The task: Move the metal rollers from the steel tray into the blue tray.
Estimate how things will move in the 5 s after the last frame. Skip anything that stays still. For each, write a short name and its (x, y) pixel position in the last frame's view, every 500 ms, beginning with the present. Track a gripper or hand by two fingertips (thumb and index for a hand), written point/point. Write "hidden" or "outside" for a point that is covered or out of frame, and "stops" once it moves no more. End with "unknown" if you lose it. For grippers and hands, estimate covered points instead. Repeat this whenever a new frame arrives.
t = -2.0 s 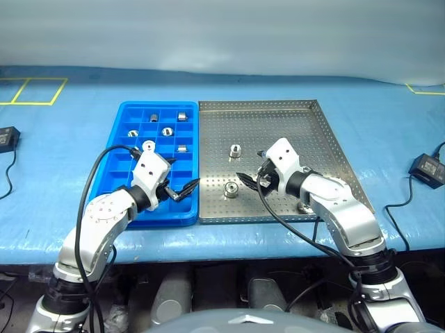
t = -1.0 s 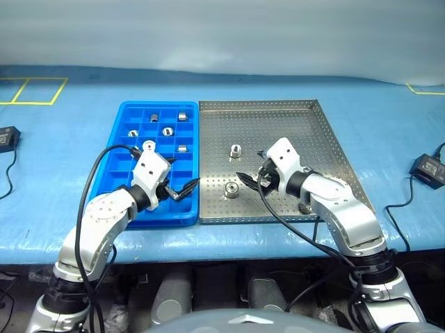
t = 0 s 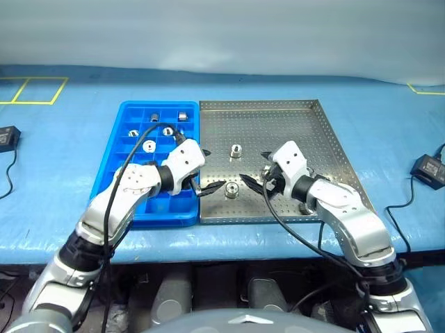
metal roller: (232, 190) (225, 189) (222, 187) (220, 180) (221, 180) (221, 180) (211, 169) (187, 143) (147, 131) hidden hidden
metal roller: (236, 151) (227, 150) (224, 150) (224, 151) (224, 151) (224, 151) (225, 151) (227, 151) (228, 151) (234, 151) (235, 151)
metal roller: (267, 171) (259, 169) (257, 169) (256, 169) (256, 169) (256, 169) (257, 169) hidden hidden hidden hidden
dark metal roller: (306, 173) hidden (295, 168) (295, 168) (295, 168) (295, 168) (295, 168) (297, 169) (298, 170) (303, 173) (305, 173)
left gripper: (211, 153)/(227, 182) (222, 176)/(228, 196) (222, 178)/(227, 195) (220, 173)/(227, 185) (220, 173)/(227, 185) (221, 173)/(227, 186) (211, 162)/(219, 175) (187, 134)/(197, 148) (141, 129)/(155, 138) (128, 142)/(147, 144) (163, 130)/(187, 136)
right gripper: (261, 154)/(239, 174) (257, 171)/(237, 195) (252, 173)/(232, 197) (253, 173)/(230, 195) (254, 173)/(231, 194) (255, 172)/(232, 194) (251, 172)/(230, 194) (241, 173)/(223, 196) (236, 172)/(219, 196) stops

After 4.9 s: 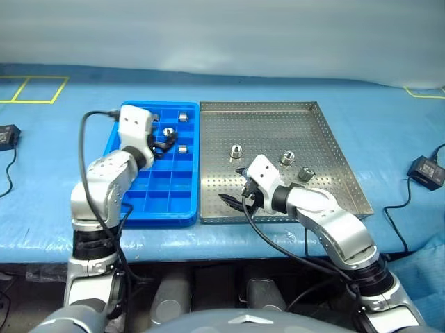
metal roller: hidden (113, 164) (106, 168) (101, 170) (101, 170) (102, 170) (95, 173) (91, 176) (92, 175) (95, 174) (98, 172)
metal roller: (236, 151) (230, 150) (223, 150) (220, 149) (222, 145) (224, 142) (215, 153) (210, 160) (208, 158) (208, 157) (212, 149)
metal roller: (287, 158) (280, 155) (274, 153) (270, 152) (269, 152) (270, 152) (264, 151) (260, 150) (261, 150) (264, 150) (266, 151)
dark metal roller: (306, 174) (299, 171) (293, 168) (289, 166) (289, 166) (289, 166) (283, 164) (280, 163) (281, 163) (283, 164) (285, 165)
left gripper: (150, 128)/(177, 133) (204, 137)/(220, 146) (211, 141)/(222, 153) (214, 142)/(223, 156) (211, 138)/(224, 149) (209, 134)/(224, 142) (210, 140)/(224, 145) (210, 144)/(224, 149) (209, 149)/(222, 156) (208, 151)/(221, 161) (211, 142)/(225, 154)
right gripper: (235, 171)/(218, 194) (238, 171)/(220, 195) (240, 174)/(222, 197) (242, 176)/(222, 198) (241, 176)/(221, 198) (241, 176)/(220, 198) (242, 178)/(222, 200) (243, 178)/(223, 200) (243, 175)/(222, 197) stops
human hand on the right: outside (440, 212)/(441, 206) (432, 205)/(432, 199) (427, 201)/(426, 193) (424, 201)/(422, 192) (417, 194)/(408, 182) (296, 157)/(288, 151) (281, 149)/(273, 143) (373, 179)/(375, 171) (398, 191)/(408, 184) (402, 194)/(413, 186)

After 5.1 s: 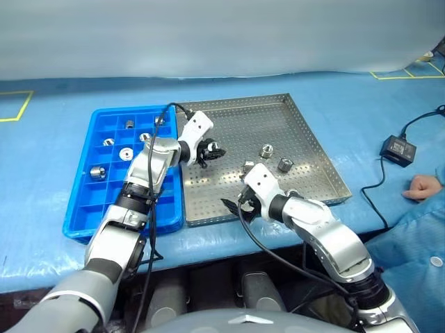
metal roller: (98, 172) (108, 166) (116, 164) (123, 161) (124, 160) (117, 163) (97, 172) (83, 181) stops
metal roller: (213, 147) (159, 166) (136, 184) (112, 201) hidden hidden (90, 223) (79, 234) stops
metal roller: (248, 166) hidden hidden (269, 172) (270, 173) hidden (250, 166) (238, 164) (235, 161) (234, 157) (224, 153)
metal roller: (266, 151) (275, 153) (282, 156) (289, 159) (291, 160) (285, 157) (268, 151) (255, 148) stops
metal roller: (291, 196) hidden hidden hidden hidden hidden hidden (274, 199) (269, 199) (267, 199) (266, 199)
dark metal roller: (285, 165) (293, 168) (300, 172) (307, 176) (309, 176) (303, 173) hidden (274, 161) stops
left gripper: (211, 140)/(226, 152) (155, 159)/(172, 168) (130, 177)/(148, 182) (106, 194)/(124, 196) (106, 178)/(136, 178) (186, 146)/(209, 160) (233, 155)/(247, 172) (233, 158)/(245, 172) (232, 155)/(242, 166) (231, 153)/(239, 163) (220, 148)/(229, 159)
right gripper: (239, 177)/(220, 199) (225, 173)/(208, 197) (218, 169)/(202, 195) (211, 165)/(197, 194) (213, 164)/(200, 191) (249, 171)/(230, 185) (272, 176)/(254, 191) (272, 177)/(254, 192) (267, 177)/(250, 192) (264, 177)/(246, 192) (251, 173)/(233, 192)
human hand on the right: (403, 194)/(414, 187) (411, 203)/(423, 196) (416, 206)/(429, 202) (421, 209)/(435, 208) (425, 212)/(438, 210) (419, 205)/(432, 202) (400, 187)/(413, 182) (383, 174)/(395, 170) stops

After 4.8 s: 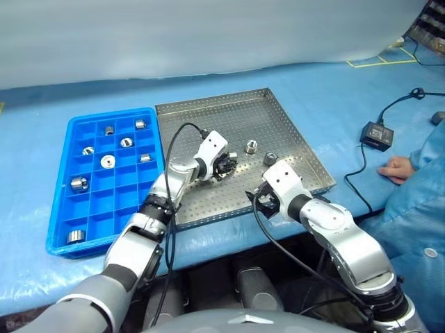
metal roller: (79, 184) (90, 177) hidden hidden (113, 165) (110, 166) (104, 169) stops
metal roller: (76, 237) (83, 229) hidden hidden hidden hidden (95, 220) stops
metal roller: (232, 157) (211, 146) (147, 160) hidden hidden hidden (123, 192) stops
metal roller: (251, 147) (259, 148) (279, 155) (279, 155) (280, 155) (281, 155) hidden (245, 135) (238, 155) (233, 169) (234, 167)
dark metal roller: (270, 160) (278, 162) (298, 169) (298, 170) (298, 170) (299, 170) hidden (293, 162) (293, 164) stops
left gripper: (229, 153)/(237, 163) (206, 142)/(217, 154) (140, 157)/(155, 166) (149, 155)/(168, 165) (158, 154)/(181, 164) (186, 156)/(208, 170) (210, 159)/(230, 175) (217, 161)/(237, 178) (211, 161)/(231, 177) (199, 160)/(219, 175) (189, 161)/(210, 174)
right gripper: (263, 176)/(245, 191) (234, 169)/(215, 194) (227, 168)/(209, 194) (233, 165)/(214, 189) (239, 162)/(218, 184) (253, 156)/(235, 167) (262, 147)/(248, 152) (267, 145)/(253, 148) (261, 151)/(244, 152) (246, 156)/(230, 163) (236, 158)/(225, 171)
human hand on the right: (378, 170)/(390, 166) (387, 178)/(400, 173) (411, 198)/(423, 194) (412, 199)/(424, 195) (412, 199)/(425, 195) (383, 183)/(390, 179) (309, 143)/(304, 140) (259, 134)/(249, 130) (270, 124)/(258, 122) (353, 160)/(342, 154) (420, 205)/(412, 194)

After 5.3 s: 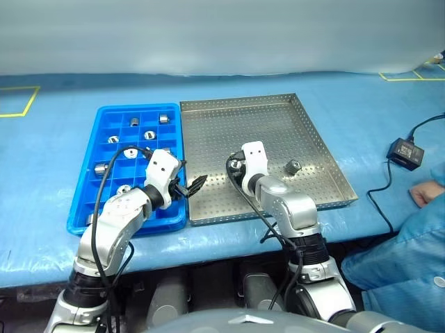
metal roller: (102, 169) (108, 166) (121, 161) (131, 156) (125, 158) (106, 167) (96, 173) (97, 173) (100, 171) (102, 170) (113, 163)
metal roller: (95, 219) hidden hidden hidden (113, 204) (97, 216) (89, 223) (90, 223) hidden hidden hidden
metal roller: (124, 191) hidden hidden (149, 179) (144, 181) (127, 189) (118, 194) (119, 194) hidden hidden hidden
metal roller: (235, 165) (212, 155) (180, 151) (167, 156) (168, 162) (151, 168) (143, 170) (144, 170) hidden hidden (158, 164)
metal roller: hidden hidden hidden (318, 213) (313, 211) (296, 202) (287, 197) (287, 197) hidden hidden hidden
dark metal roller: (293, 167) (299, 170) (310, 176) (319, 181) (321, 182) (288, 165) (287, 165) (287, 166) (289, 167) (291, 168) (302, 173)
left gripper: (186, 162)/(208, 175) (168, 166)/(190, 178) (149, 174)/(174, 183) (148, 178)/(174, 185) (172, 169)/(196, 178) (210, 161)/(232, 176) (225, 165)/(244, 183) (224, 167)/(243, 185) (207, 166)/(228, 182) (180, 162)/(204, 176) (146, 169)/(174, 179)
right gripper: (236, 156)/(229, 171) (217, 148)/(204, 161) (187, 145)/(172, 157) (174, 143)/(159, 157) (213, 142)/(197, 154) (281, 155)/(265, 164) (300, 176)/(282, 178) (299, 188)/(282, 189) (271, 184)/(257, 187) (230, 173)/(217, 179) (191, 165)/(180, 174)
human hand on the right: (419, 205)/(412, 194) (427, 213)/(419, 200) outside outside outside (423, 210)/(417, 199) (410, 196)/(404, 187) (411, 197)/(405, 187) (414, 200)/(408, 190) (417, 203)/(411, 193) (426, 212)/(420, 201)

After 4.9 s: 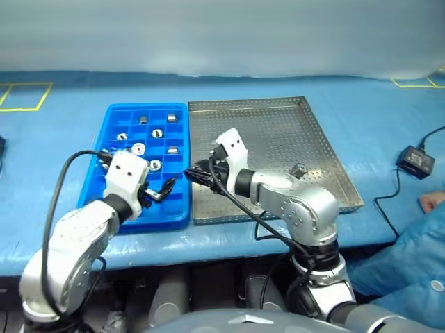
metal roller: (109, 164) (129, 157) (138, 153) (132, 156) (119, 161) (106, 166) (107, 166) stops
metal roller: hidden hidden (126, 197) (120, 200) (108, 207) (97, 215) (98, 215) (98, 214) (98, 214) (98, 214) hidden
metal roller: hidden hidden (156, 177) hidden hidden (127, 189) stops
metal roller: (155, 165) (172, 162) (180, 160) (175, 160) (161, 160) (147, 160) (229, 168) (237, 174) (238, 174) (236, 175) hidden
dark metal roller: (298, 171) (317, 181) (327, 186) (324, 184) hidden hidden hidden hidden hidden (225, 144) (209, 143)
left gripper: (149, 166)/(177, 176) (134, 180)/(162, 189) (139, 181)/(165, 189) (184, 161)/(209, 173) (199, 162)/(222, 175) (215, 163)/(236, 178) (213, 165)/(234, 181) (212, 168)/(234, 184) (206, 171)/(227, 187) (189, 176)/(210, 189) (168, 173)/(190, 184)
right gripper: (195, 164)/(184, 171) (179, 172)/(164, 186) (185, 166)/(169, 184) (240, 142)/(228, 152) (268, 152)/(254, 158) (295, 162)/(280, 164) (291, 165)/(278, 168) (294, 163)/(283, 168) (280, 156)/(270, 162) (244, 145)/(237, 152) (215, 140)/(208, 148)
human hand on the right: (426, 212)/(420, 201) outside outside outside outside (148, 161)/(140, 153) (275, 148)/(263, 145) (376, 165)/(362, 159) (420, 216)/(411, 208) (421, 215)/(413, 210) (424, 218)/(416, 213)

